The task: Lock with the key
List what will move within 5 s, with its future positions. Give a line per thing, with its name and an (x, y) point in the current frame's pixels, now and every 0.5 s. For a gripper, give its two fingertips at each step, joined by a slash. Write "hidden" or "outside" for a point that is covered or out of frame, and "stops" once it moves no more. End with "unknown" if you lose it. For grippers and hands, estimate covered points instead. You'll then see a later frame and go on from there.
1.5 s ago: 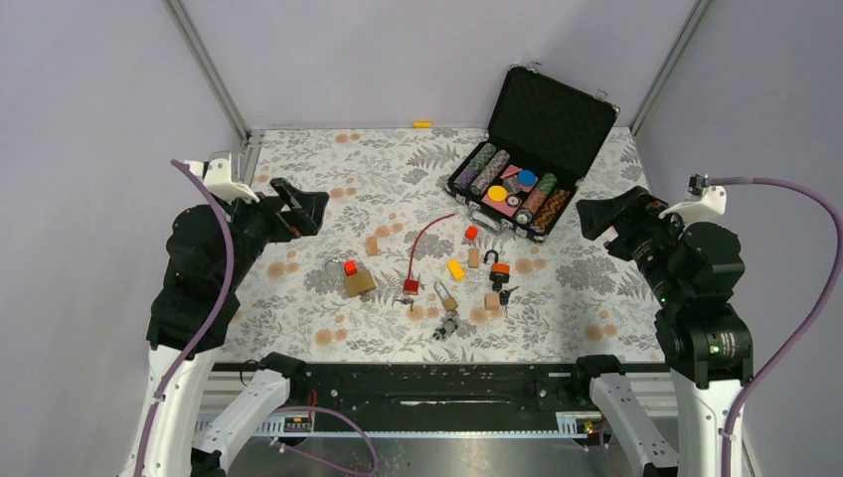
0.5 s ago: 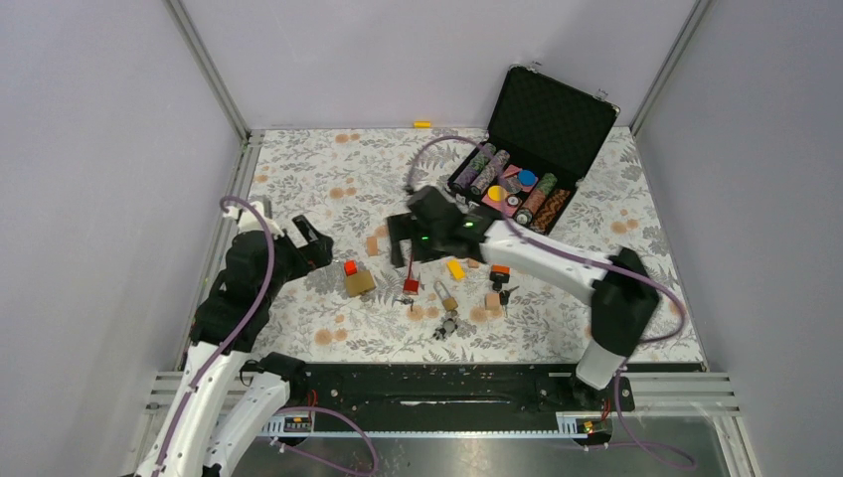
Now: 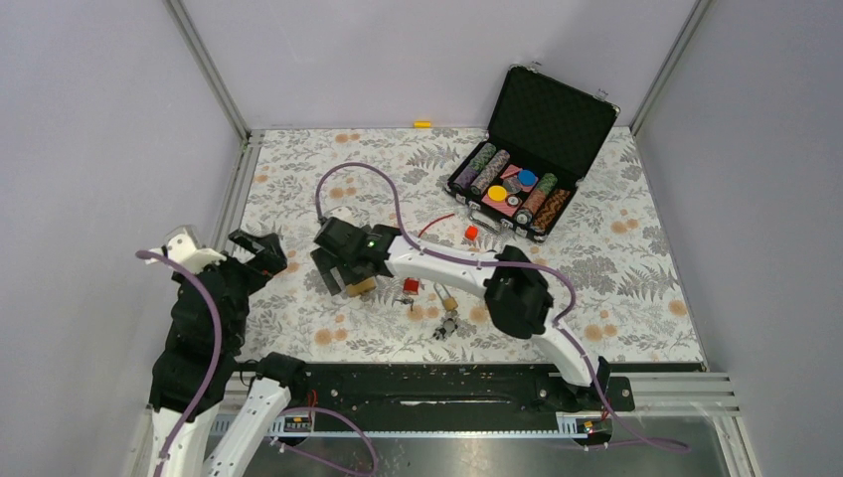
large brass padlock: (357, 281) (357, 281) (357, 281) (356, 259) (355, 224) (361, 228) (363, 217) (365, 216) (371, 217) (373, 228) (388, 237)
robot's left gripper: (237, 257)/(274, 234) (225, 263)/(262, 237) (225, 263)/(262, 237) (230, 261)/(267, 236) (263, 251)/(301, 235) (324, 240)/(354, 239) (342, 235)/(367, 235) (355, 229)/(378, 227) (368, 226)/(384, 223) (373, 226)/(377, 226) (383, 231)/(388, 233)
robot's right gripper: (337, 284)/(370, 267) (345, 293)/(375, 274) (346, 294)/(375, 277) (349, 288)/(373, 277) (360, 240)/(386, 243) (350, 220)/(369, 235) (358, 209)/(373, 229) (358, 213)/(373, 234) (365, 212)/(380, 233) (366, 208)/(385, 235) (430, 206)/(451, 205)

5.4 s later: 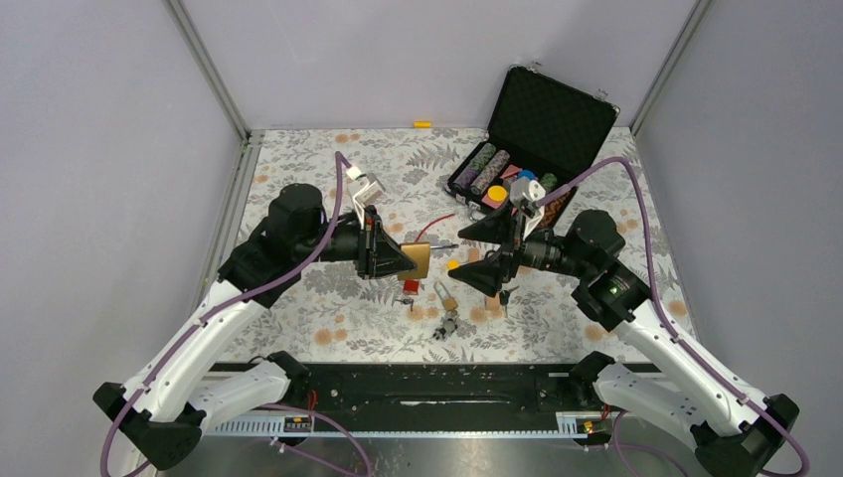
large brass padlock: (419, 258) (423, 258) (427, 259) (427, 262) (426, 247) (433, 227) (433, 216) (429, 206) (431, 228) (436, 283) (436, 295)
robot's left gripper: (414, 260)/(417, 263) (420, 262)/(420, 267) (423, 258)/(423, 262) (421, 260)/(421, 265) (423, 245)/(422, 250) (434, 227)/(434, 231) (436, 214)/(437, 217) (436, 204)/(436, 208) (423, 213)/(429, 226) (423, 240)/(431, 268) (441, 278)/(442, 293)
robot's right gripper: (449, 270)/(458, 234) (450, 261)/(451, 254) (465, 285)/(461, 250) (456, 257)/(456, 257) (456, 242)/(456, 241) (458, 219)/(458, 218) (453, 204)/(453, 204) (449, 198)/(449, 198) (451, 227)/(451, 227) (449, 270)/(449, 269) (442, 275)/(442, 275)

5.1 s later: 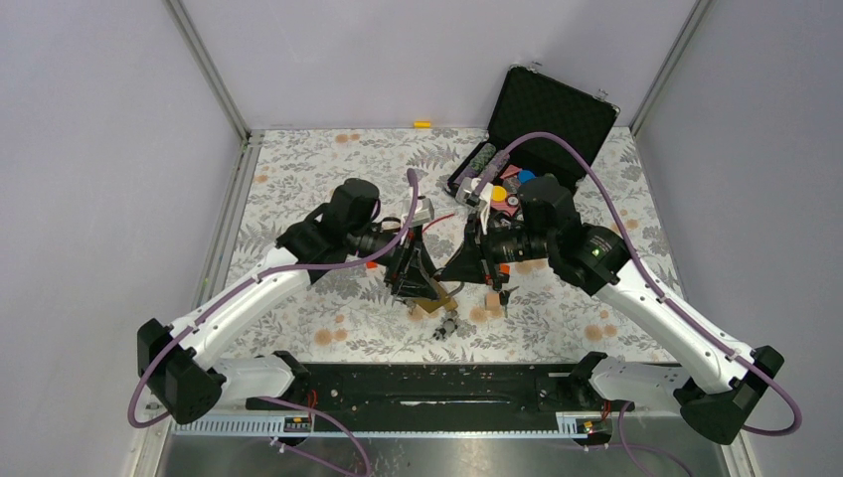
large brass padlock: (436, 296) (437, 283) (438, 240) (442, 190) (438, 182) (413, 178) (370, 170) hidden (319, 258) stops
robot's left gripper: (441, 280)/(441, 296) (441, 288)/(441, 293) (448, 231)/(450, 235) (451, 185)/(453, 189) (451, 184)/(452, 187) (426, 174)/(428, 177) (364, 193)/(369, 192) (325, 266)/(330, 263) (324, 260)/(328, 256) (319, 258)/(330, 246) (296, 259)/(320, 233)
robot's right gripper: (441, 274)/(441, 274) (438, 271)/(442, 260) (454, 251)/(473, 228) (434, 224)/(438, 215) (431, 217)/(431, 217) (433, 254)/(433, 254) (413, 235)/(413, 235) (359, 236)/(359, 236) (344, 238)/(345, 238) (340, 246)/(349, 247) (344, 234)/(365, 235)

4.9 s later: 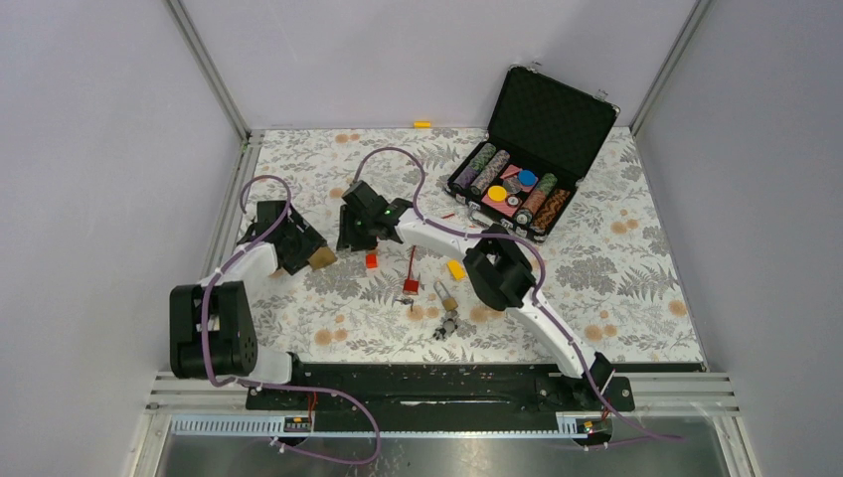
red cable lock with keys: (418, 261) (418, 261) (418, 261) (418, 261) (419, 261) (421, 261) (414, 243) (412, 227) stops
robot's left gripper: (307, 261)/(324, 244) (292, 252)/(317, 226) (327, 252)/(356, 234) (317, 266)/(347, 249) (310, 273)/(342, 257) (309, 274)/(341, 258) (343, 277)/(370, 268) (388, 267)/(413, 267) (400, 257)/(420, 257) (405, 254)/(411, 255) (401, 254)/(406, 255)
robot's right gripper: (339, 247)/(353, 248) (373, 215)/(402, 216) (426, 269)/(453, 263) (396, 274)/(422, 275) (397, 270)/(418, 271) (412, 269)/(412, 269) (414, 253)/(414, 253) (406, 232)/(406, 232) (406, 232)/(406, 232) (402, 235)/(402, 235) (394, 230)/(419, 239)

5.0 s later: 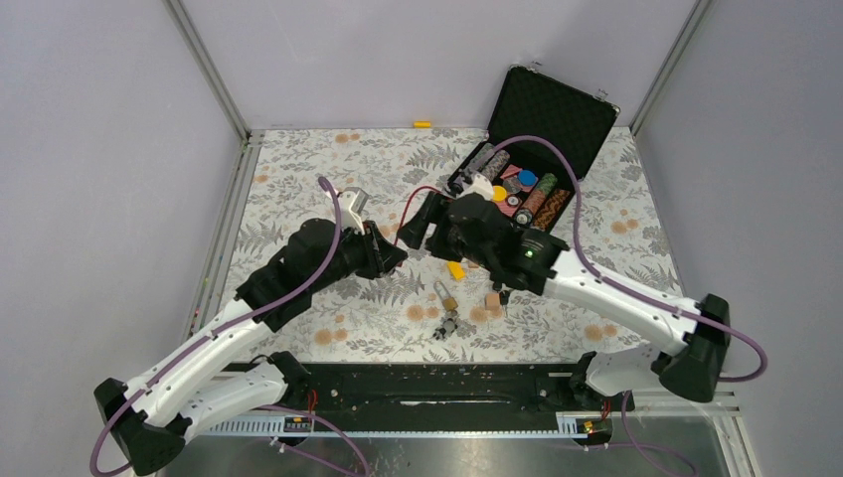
red cable lock with keys: (408, 224) (418, 206) (432, 219) (430, 217) (443, 219) (455, 228) (457, 223) (454, 220) (452, 209) (449, 198) (434, 181)
robot's left gripper: (400, 252)/(405, 253) (404, 240)/(409, 243) (412, 250)/(416, 255) (412, 247)/(415, 252) (434, 239)/(436, 246) (444, 246)/(444, 254) (448, 237)/(448, 245) (449, 235)/(449, 243) (448, 224)/(450, 230) (443, 221)/(446, 227) (431, 203)/(435, 207)
robot's right gripper: (400, 231)/(427, 239) (454, 216)/(488, 198) (472, 215)/(499, 189) (480, 200)/(480, 200) (454, 212)/(454, 212) (450, 215)/(450, 215) (444, 222)/(444, 222) (441, 219)/(441, 219) (437, 211)/(437, 211) (438, 211)/(441, 208) (447, 220)/(464, 205)

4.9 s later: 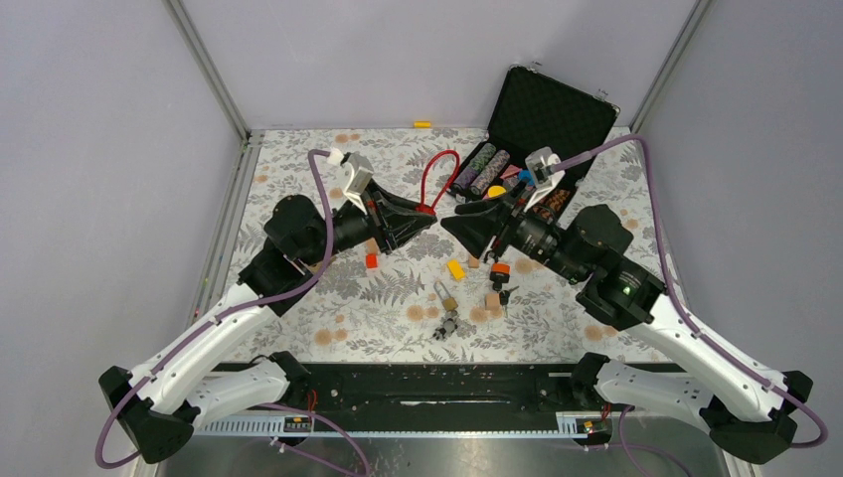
red cable lock with keys: (436, 186) (427, 165) (431, 167) (425, 175) (424, 177) (425, 168) (408, 160) (401, 158) (405, 160) (408, 162) (406, 172)
robot's left gripper: (432, 210)/(436, 215) (434, 191)/(436, 195) (444, 195)/(442, 200) (440, 206)/(437, 212) (440, 207)/(437, 213) (438, 199)/(437, 204) (430, 185)/(433, 184) (412, 182)/(416, 181) (421, 185)/(424, 186) (427, 189)/(429, 191) (426, 192)/(427, 194)
robot's right gripper: (442, 219)/(455, 207) (430, 243)/(441, 221) (422, 246)/(423, 224) (427, 240)/(418, 223) (420, 236)/(417, 231) (420, 227)/(420, 227) (424, 212)/(424, 212) (422, 232)/(439, 220) (411, 227)/(417, 220) (409, 216)/(410, 214) (409, 221)/(409, 221)

